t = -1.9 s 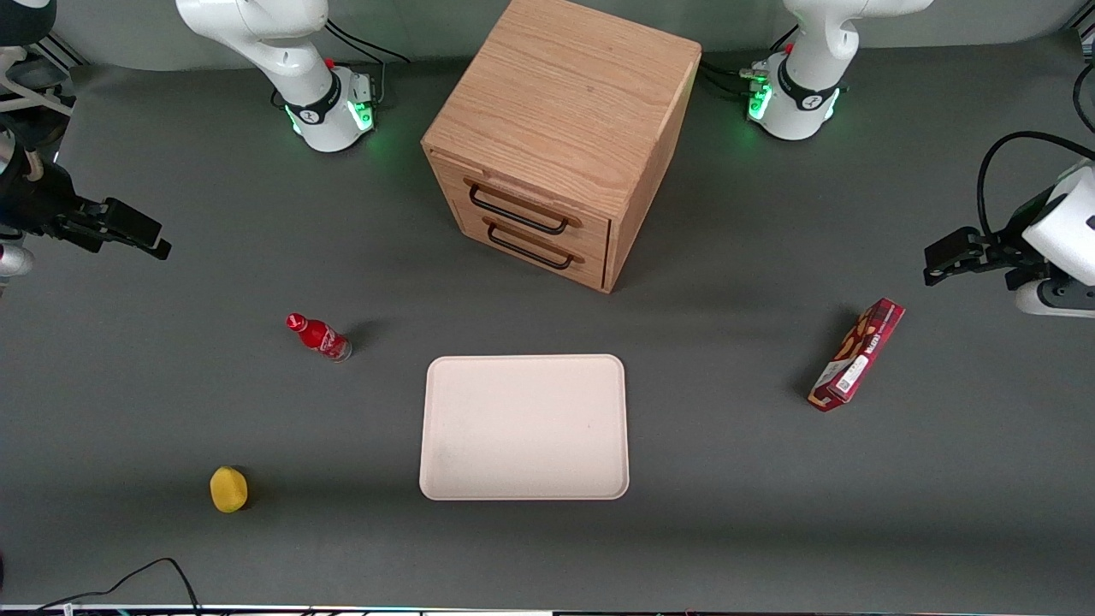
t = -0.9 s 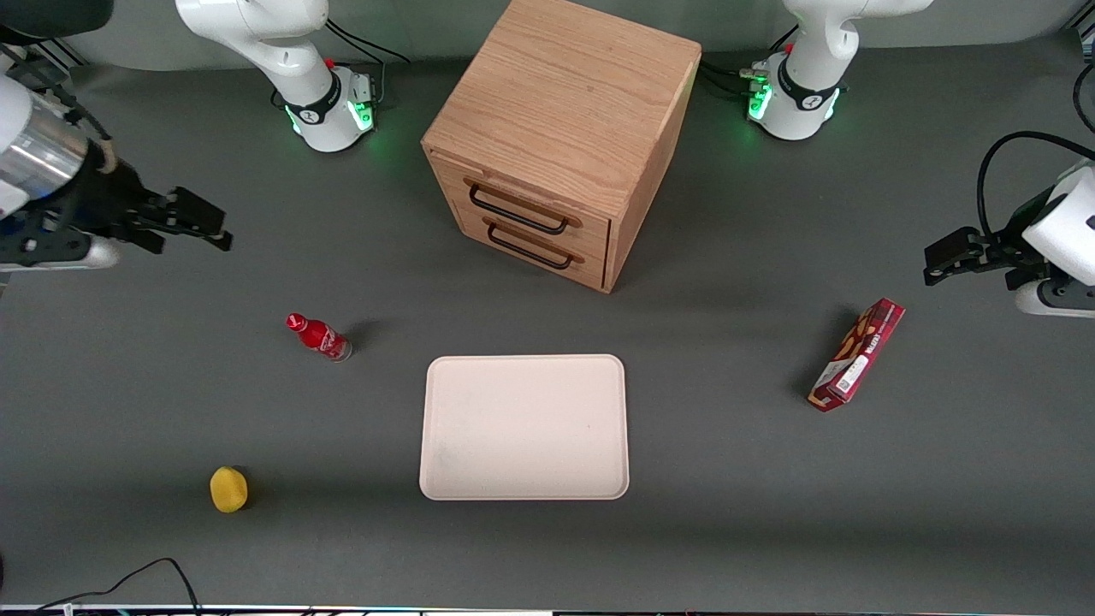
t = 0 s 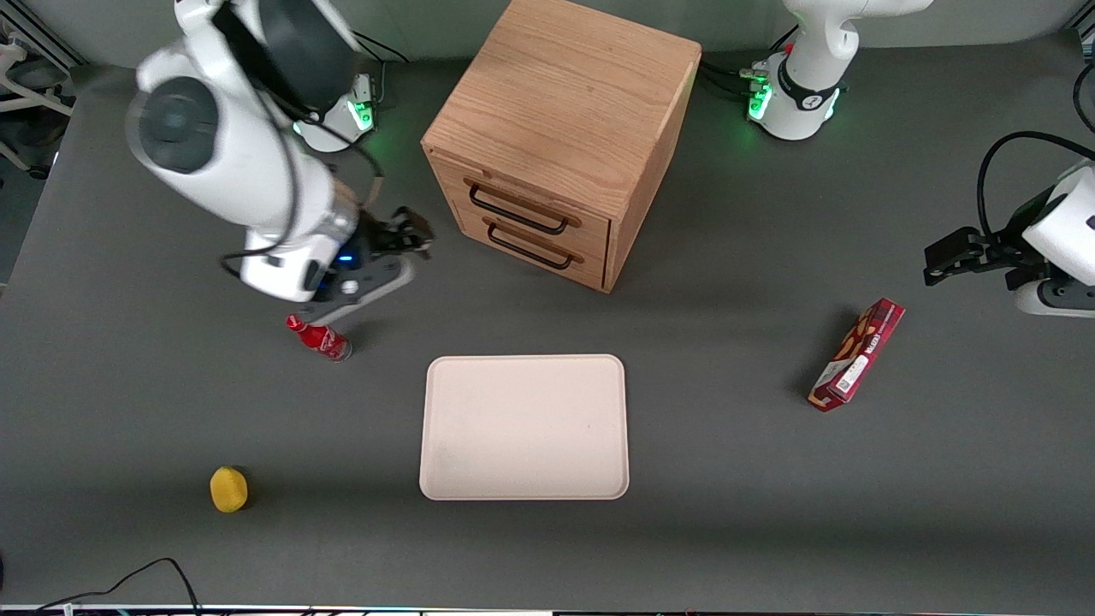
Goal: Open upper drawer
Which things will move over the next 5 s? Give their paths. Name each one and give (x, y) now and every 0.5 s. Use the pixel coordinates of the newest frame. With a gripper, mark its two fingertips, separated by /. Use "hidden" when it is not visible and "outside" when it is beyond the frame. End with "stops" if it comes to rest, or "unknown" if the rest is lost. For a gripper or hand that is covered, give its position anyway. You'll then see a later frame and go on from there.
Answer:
upper wooden drawer with black handle: (554, 139) (554, 139) (554, 139) (554, 139) (554, 139) (554, 139) (554, 139) (554, 139) (551, 145) (548, 151) (542, 163)
gripper: (367, 285)/(424, 256) (430, 289)/(473, 246) (462, 280)/(497, 234) (483, 270)/(515, 224) (497, 261)/(526, 214) (501, 254)/(528, 208) (498, 256)/(525, 209) (497, 259)/(522, 213) (499, 265)/(524, 220) (485, 282)/(511, 236) (480, 295)/(506, 249)

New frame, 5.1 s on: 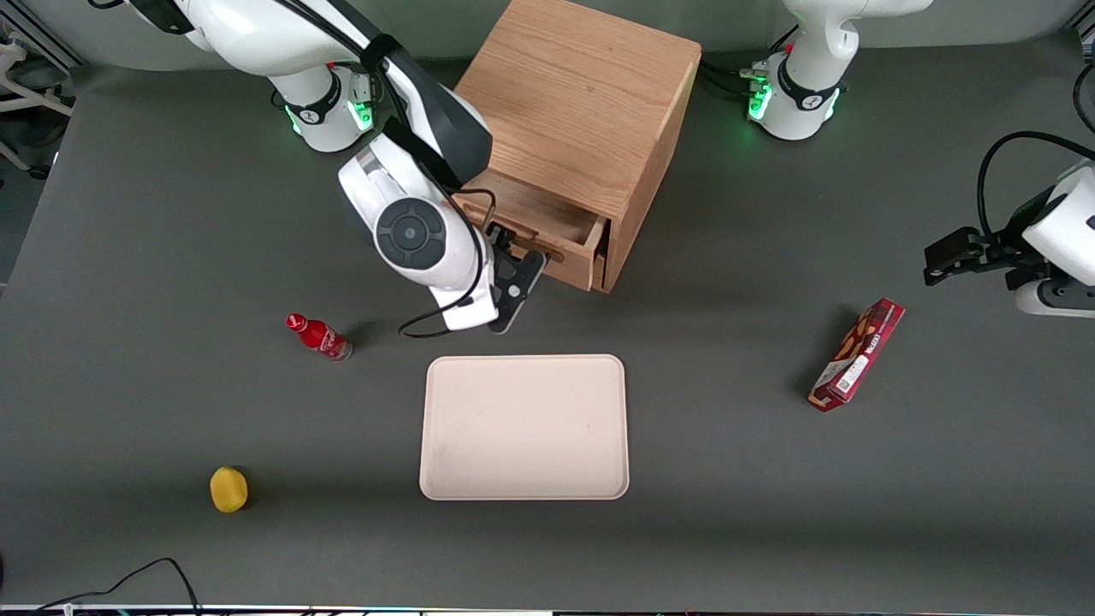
upper wooden drawer with black handle: (541, 166) (527, 191) (519, 208) (512, 224) (504, 240) (497, 254) (489, 268) stops
gripper: (478, 300)/(505, 254) (467, 326)/(495, 281) (455, 342)/(485, 296) (436, 359)/(466, 312) (419, 377)/(450, 330) (421, 390)/(453, 342) (408, 409)/(443, 362) (399, 414)/(435, 368) (397, 416)/(434, 369) (353, 421)/(396, 372) (203, 389)/(257, 335)

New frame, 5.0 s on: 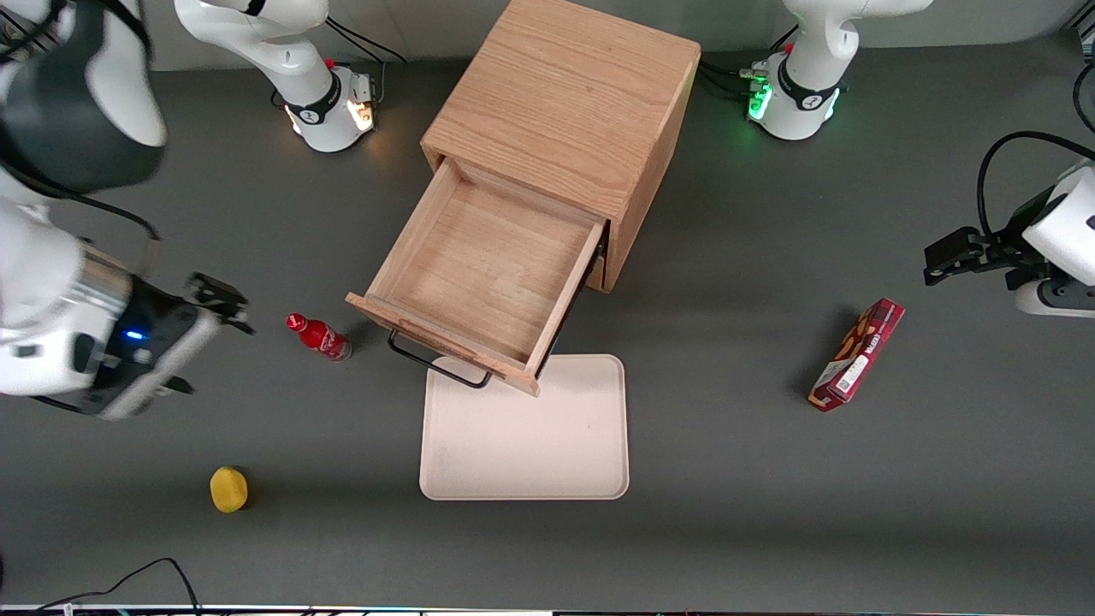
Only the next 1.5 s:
gripper: (194, 386)/(249, 333) (99, 314)/(160, 290) (97, 282)/(157, 279) (112, 276)/(175, 273)

